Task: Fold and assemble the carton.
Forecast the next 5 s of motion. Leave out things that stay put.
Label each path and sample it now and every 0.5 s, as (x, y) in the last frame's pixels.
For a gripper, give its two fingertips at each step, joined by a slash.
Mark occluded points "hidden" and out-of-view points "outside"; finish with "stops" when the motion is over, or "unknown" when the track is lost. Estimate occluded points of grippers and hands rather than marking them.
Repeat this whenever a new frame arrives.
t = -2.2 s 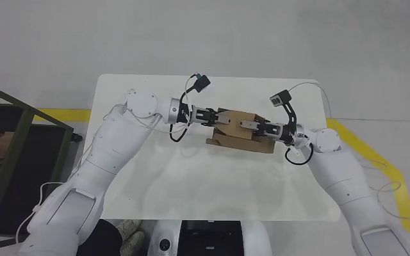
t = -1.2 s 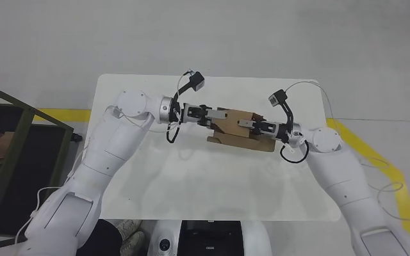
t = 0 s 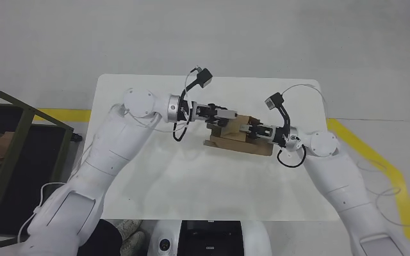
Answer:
brown cardboard carton: (239, 135) (235, 139) (231, 142) (232, 140) (237, 135) (241, 129) (246, 125) (249, 123) (249, 120) (249, 117) (250, 111)
robot's left gripper: (227, 118)/(236, 115) (217, 116)/(224, 110) (218, 113)/(226, 106) (222, 115)/(230, 110) (219, 106)/(226, 101) (222, 113)/(231, 112) (227, 123)/(236, 123) (231, 128)/(241, 130) (231, 130)/(240, 135) (234, 135)/(245, 138) (235, 130)/(247, 132)
robot's right gripper: (234, 126)/(234, 126) (235, 128)/(235, 128) (227, 136)/(227, 136) (223, 136)/(223, 136) (230, 130)/(230, 130) (238, 122)/(238, 122) (245, 113)/(245, 113) (247, 110)/(247, 110) (248, 109)/(247, 109) (246, 108)/(246, 108) (242, 112)/(242, 112)

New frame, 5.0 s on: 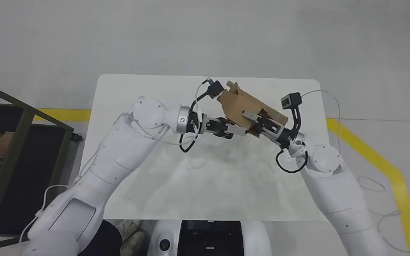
brown cardboard carton: (250, 111) (249, 114) (248, 121) (248, 127) stops
robot's left gripper: (235, 130)/(247, 132) (234, 131)/(246, 134) (222, 125)/(231, 126) (202, 108)/(208, 114) (199, 104)/(205, 114) (197, 102)/(205, 112) (188, 88)/(196, 105) (191, 85)/(198, 116) (190, 83)/(198, 121) (188, 84)/(197, 122) (183, 96)/(189, 132)
robot's right gripper: (242, 112)/(242, 112) (241, 112)/(241, 112) (245, 114)/(245, 114) (247, 119)/(247, 119) stops

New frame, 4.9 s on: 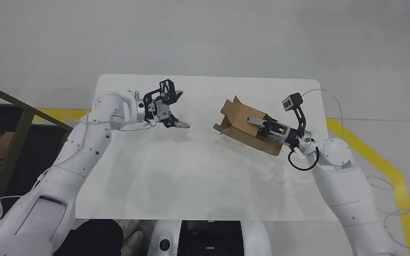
brown cardboard carton: (249, 127) (256, 136) (261, 148) (259, 147) (258, 148) stops
robot's left gripper: (182, 93)/(189, 129) (193, 110)/(193, 147) (213, 130)/(206, 169) (227, 139)/(215, 178) (233, 142)/(217, 183) (235, 142)/(217, 182) (237, 138)/(221, 180) (237, 135)/(221, 177) (239, 136)/(223, 179) (227, 129)/(215, 173) (226, 139)/(213, 182)
robot's right gripper: (247, 118)/(247, 118) (254, 128)/(254, 128) (261, 142)/(260, 142) (258, 140)/(258, 140) (255, 140)/(254, 140) (251, 142)/(251, 142) (249, 145)/(249, 145) (250, 145)/(250, 145) (251, 146)/(251, 146) (255, 145)/(255, 145) (257, 144)/(257, 144)

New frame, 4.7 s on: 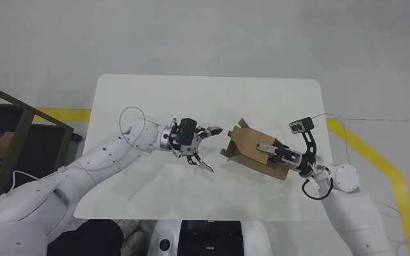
robot's left gripper: (223, 129)/(212, 173) (230, 145)/(214, 188) (236, 146)/(218, 188) (240, 141)/(222, 185) (242, 145)/(230, 176) (240, 144)/(231, 170) (238, 143)/(231, 165) (238, 140)/(231, 161) (240, 143)/(234, 162) (240, 139)/(235, 158) (238, 137)/(233, 158)
robot's right gripper: (257, 145)/(257, 145) (257, 143)/(257, 143) (254, 145)/(254, 145) (254, 146)/(254, 146) (254, 147)/(253, 147) (253, 149)/(253, 149) stops

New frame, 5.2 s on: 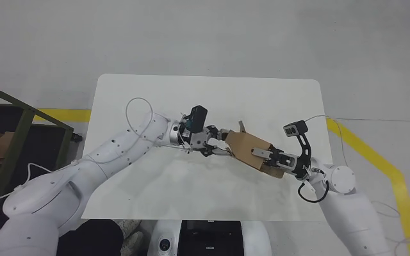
brown cardboard carton: (255, 154) (254, 153) (254, 154) (254, 156) (255, 156) (255, 156) (253, 157) (250, 159) stops
robot's left gripper: (235, 136)/(231, 156) (234, 132)/(230, 151) (240, 135)/(236, 155) (242, 137)/(237, 160) (228, 114)/(223, 159) (216, 99)/(217, 142) (218, 92)/(226, 127) (228, 101)/(233, 137) (232, 110)/(233, 150) (234, 110)/(235, 150) (236, 109)/(237, 150)
robot's right gripper: (251, 150)/(251, 150) (250, 150)/(250, 150) (251, 151)/(250, 151) (251, 150)/(251, 150) (252, 150)/(252, 150) (250, 155)/(250, 155) (244, 161)/(244, 161) (245, 158)/(245, 158) stops

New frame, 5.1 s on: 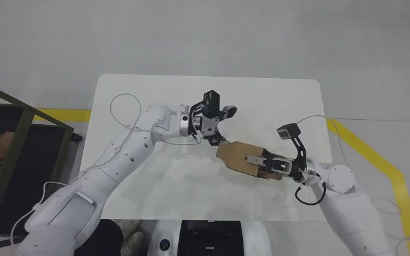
brown cardboard carton: (248, 160) (251, 158) (256, 155) (257, 154) (255, 155) (252, 156) (258, 149) (257, 147) (251, 149) (252, 151) (252, 154)
robot's left gripper: (236, 109)/(237, 150) (237, 109)/(238, 150) (232, 108)/(233, 150) (224, 111)/(225, 153) (232, 114)/(231, 156) (237, 117)/(234, 159) (228, 111)/(227, 153) (216, 104)/(218, 148) (216, 92)/(227, 135) (216, 95)/(226, 138) (218, 99)/(226, 142)
robot's right gripper: (245, 158)/(245, 158) (245, 158)/(245, 158) (253, 151)/(253, 151) (256, 147)/(256, 147) (248, 153)/(248, 153) (248, 152)/(248, 152) (256, 144)/(256, 144) (251, 140)/(251, 140) (245, 144)/(245, 144) (247, 147)/(247, 147) (246, 149)/(245, 149)

